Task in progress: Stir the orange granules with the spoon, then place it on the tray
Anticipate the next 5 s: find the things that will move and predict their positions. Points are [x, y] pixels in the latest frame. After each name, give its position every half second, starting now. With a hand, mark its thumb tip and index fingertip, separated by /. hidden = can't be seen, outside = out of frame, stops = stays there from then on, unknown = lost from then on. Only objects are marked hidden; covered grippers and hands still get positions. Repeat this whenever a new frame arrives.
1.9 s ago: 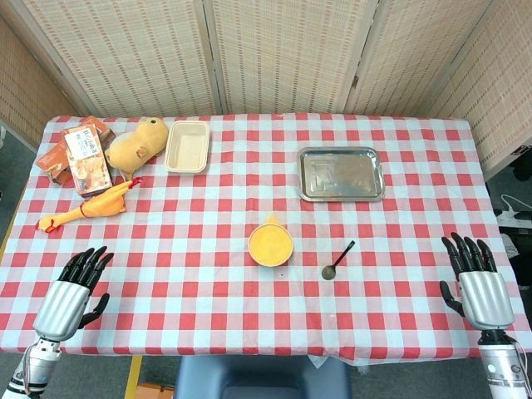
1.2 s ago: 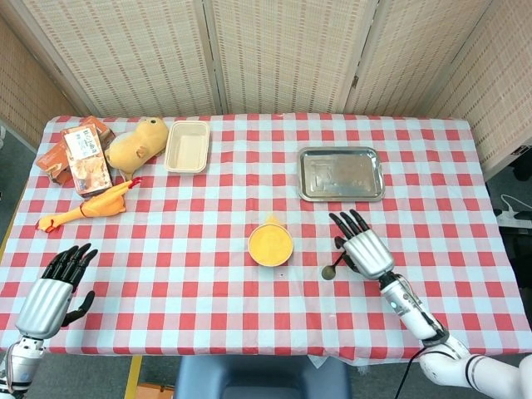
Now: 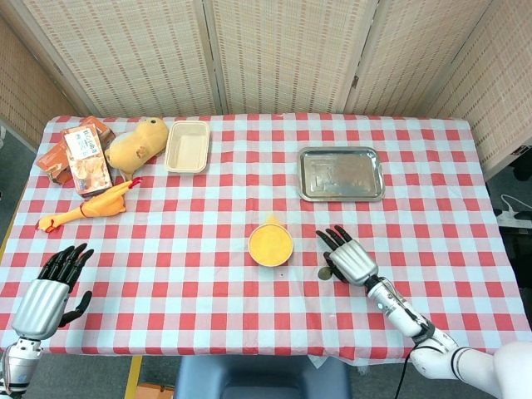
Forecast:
dark metal spoon: [336, 263] [336, 263] [331, 253] [316, 242] [293, 239] [279, 241] [274, 240] stops
right robot hand: [332, 263]/[327, 254] [331, 263]/[326, 253] [325, 252]/[321, 240] [311, 241]/[307, 225] [288, 237]/[282, 219] [275, 240]/[265, 219] [286, 237]/[278, 217] [298, 234]/[292, 216] stops

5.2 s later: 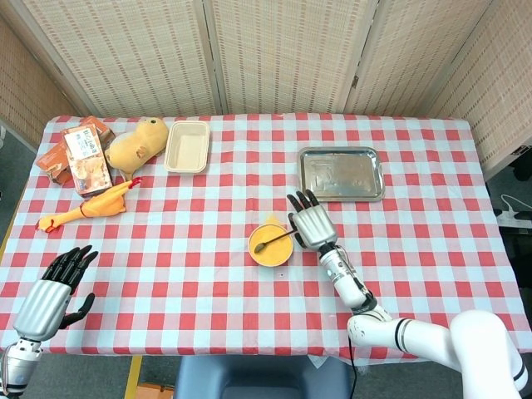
right robot hand: [296, 233]/[290, 215] [295, 231]/[290, 215] [295, 230]/[289, 215] [294, 230]/[289, 214] [294, 230]/[289, 214] [293, 229]/[288, 214] [293, 228]/[288, 214] [291, 225]/[287, 211] [290, 222]/[285, 208] [296, 227]/[290, 214] [298, 223]/[292, 211]

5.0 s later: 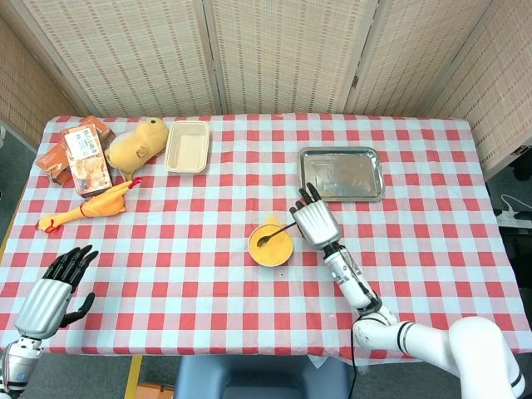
dark metal spoon: [276, 233] [275, 236] [281, 240] [286, 246] [283, 243] [279, 236] [286, 247] [284, 243] [280, 235] stops
right robot hand: [298, 223]/[292, 210] [295, 227]/[290, 215] [302, 230]/[297, 217] [308, 236]/[302, 224] [302, 232]/[297, 219] [301, 228]/[296, 215] [308, 238]/[303, 226] [304, 233]/[300, 221] [302, 227]/[298, 214] stops

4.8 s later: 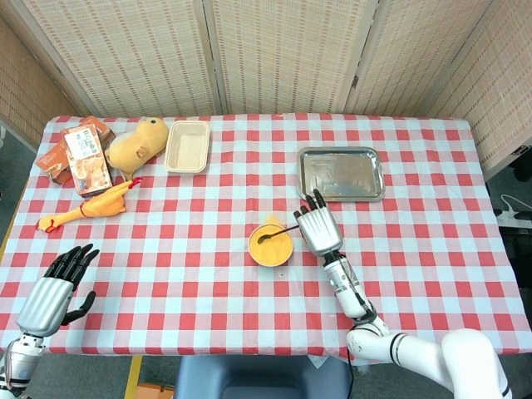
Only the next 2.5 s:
dark metal spoon: [278, 233] [283, 239] [282, 235] [318, 199] [339, 180] [338, 185]
right robot hand: [300, 226]/[296, 214] [306, 230]/[302, 218] [303, 227]/[298, 216] [340, 196]/[339, 184] [361, 181]/[365, 164] [361, 187]/[367, 162]

